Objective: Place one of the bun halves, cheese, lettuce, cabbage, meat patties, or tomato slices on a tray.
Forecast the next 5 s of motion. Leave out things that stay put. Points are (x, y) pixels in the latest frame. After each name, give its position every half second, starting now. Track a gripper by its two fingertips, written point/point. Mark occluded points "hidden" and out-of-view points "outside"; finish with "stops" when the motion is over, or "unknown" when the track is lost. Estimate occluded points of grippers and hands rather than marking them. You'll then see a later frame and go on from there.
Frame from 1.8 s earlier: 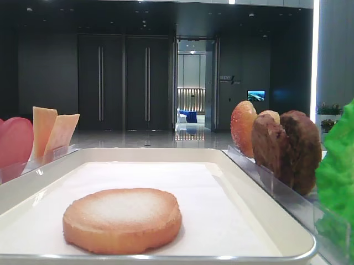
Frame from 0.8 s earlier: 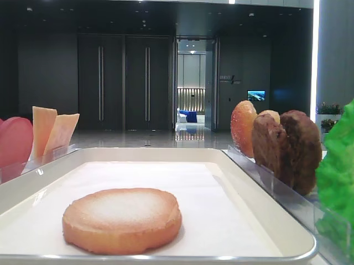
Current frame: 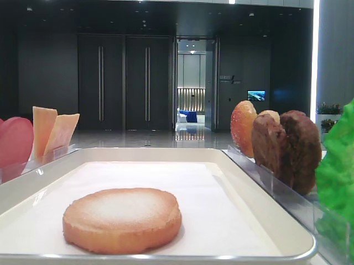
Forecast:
green lettuce leaf: (346, 172) (346, 172) (346, 172) (346, 172) (346, 172) (346, 172) (346, 172) (346, 172) (346, 171) (345, 150) (343, 120)

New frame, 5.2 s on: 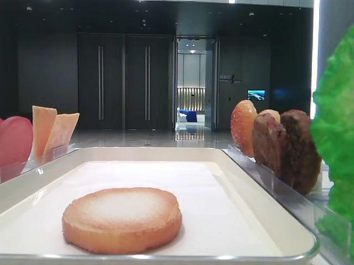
green lettuce leaf: (343, 110) (256, 66) (170, 38) (89, 65) (73, 95) (72, 126) (74, 148) (78, 157) (83, 166) (87, 172) (90, 175)
robot's right gripper: outside outside outside outside (74, 48)/(78, 51) (76, 73)/(79, 75) (90, 83)/(93, 85) (92, 98)/(95, 100) (101, 104)/(105, 106) (109, 108)/(112, 110) (106, 107)/(120, 114)

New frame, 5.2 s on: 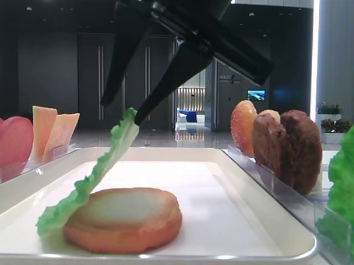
green lettuce leaf: (92, 177) (95, 208) stops
robot's right gripper: (102, 104)/(127, 118) (113, 110)/(162, 133) (137, 126)/(198, 146) (167, 87)/(224, 98) (215, 58)/(267, 63) (287, 47)/(332, 50) outside outside outside outside outside

